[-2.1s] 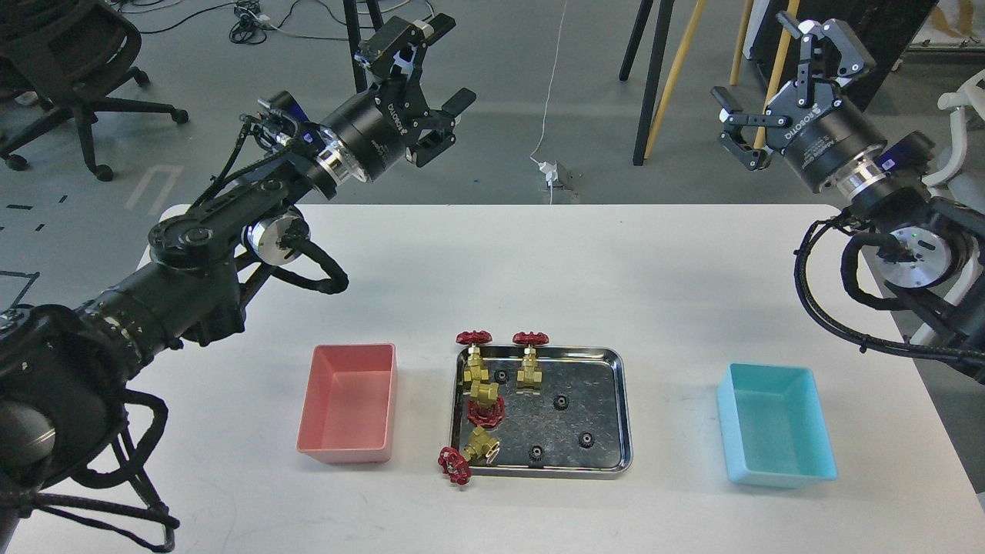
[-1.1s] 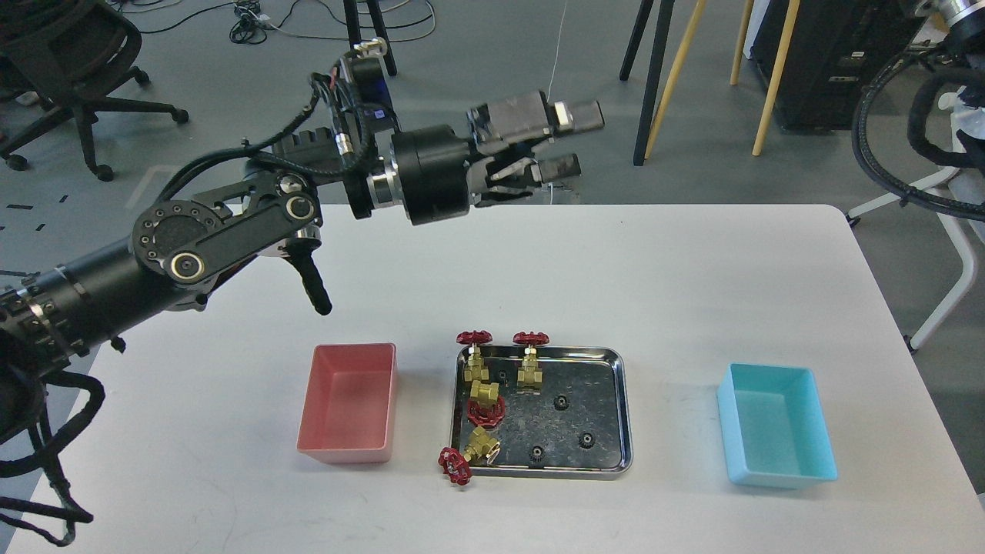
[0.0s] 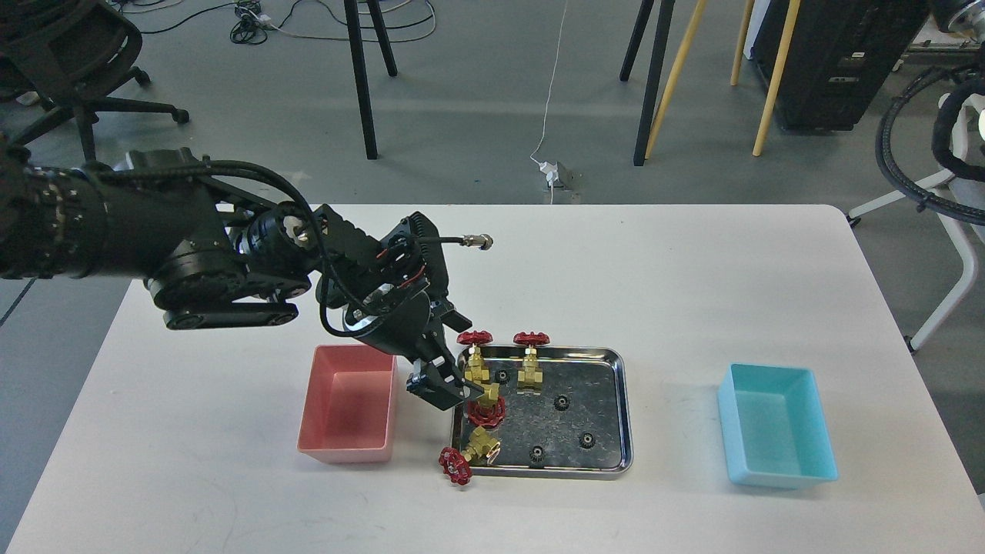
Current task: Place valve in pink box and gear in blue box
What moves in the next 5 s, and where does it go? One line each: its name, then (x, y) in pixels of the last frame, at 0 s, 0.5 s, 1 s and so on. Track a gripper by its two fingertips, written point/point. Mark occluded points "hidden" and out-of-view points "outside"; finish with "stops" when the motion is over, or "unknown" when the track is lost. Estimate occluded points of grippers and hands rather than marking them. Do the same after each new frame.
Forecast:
brass valve with red handwheel: (485, 405) (485, 405) (485, 405) (485, 405) (485, 404) (484, 391) (446, 348) (372, 372) (349, 388) (353, 394) (360, 398)
robot's left gripper: (471, 391)/(458, 331) (478, 410)/(464, 353) (491, 414)/(480, 370) (489, 411)/(481, 377) (482, 410)/(479, 398) (481, 386)/(480, 382) (449, 343)/(447, 338) (365, 379)/(363, 374) (337, 389)/(334, 383) (347, 398)/(341, 384) (351, 402)/(340, 377)

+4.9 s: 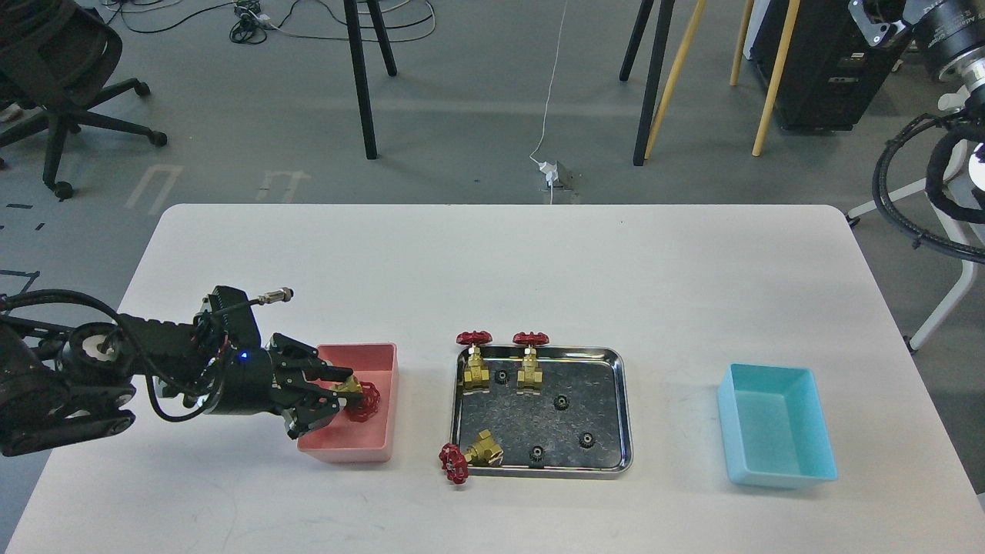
robot's left gripper: (350, 402)/(339, 378) (355, 352)/(336, 320) (381, 178)/(354, 172) outside/(413, 8) outside/(438, 35) outside/(431, 47) outside/(434, 57) outside/(430, 56) (405, 3)/(433, 61) (409, 12)/(436, 69) (412, 16)/(440, 72)
robot's right gripper: outside outside outside/(649, 50) (539, 329)/(578, 298) (572, 436)/(580, 399) (598, 430)/(604, 398) (594, 442)/(600, 410) (596, 446)/(603, 415) (589, 443)/(597, 413) stops

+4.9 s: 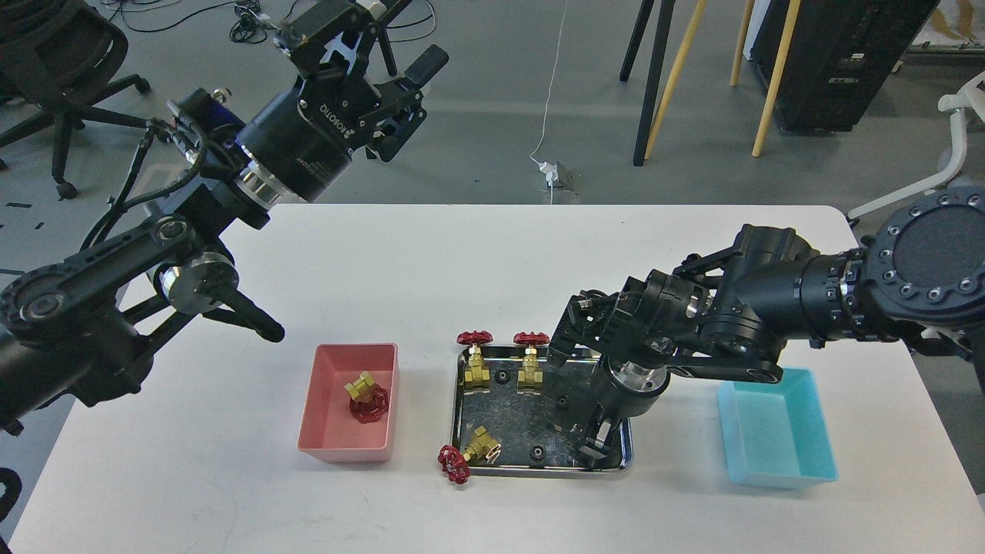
small black gear: (586, 440) (586, 440) (586, 440) (586, 440) (581, 432) (572, 416) (633, 342) (725, 372) (774, 406) (763, 406) (757, 405)
robot's left gripper: (410, 16)/(439, 73) (413, 17)/(441, 73) (412, 17)/(440, 73) (416, 27)/(443, 82) (420, 28)/(448, 83) (420, 28)/(448, 83) (426, 40)/(453, 94) (439, 59)/(464, 112) (440, 65)/(466, 118) (439, 67)/(465, 119) (398, 77)/(420, 126)
robot's right gripper: (583, 447)/(593, 419) (582, 450)/(592, 423) (584, 453)/(592, 431) (587, 451)/(594, 432) (590, 441)/(592, 437) (574, 401)/(575, 398) (616, 339)/(617, 336) (733, 380)/(735, 377) (777, 418)/(782, 408) (762, 407)/(784, 376) (704, 216)/(737, 214)

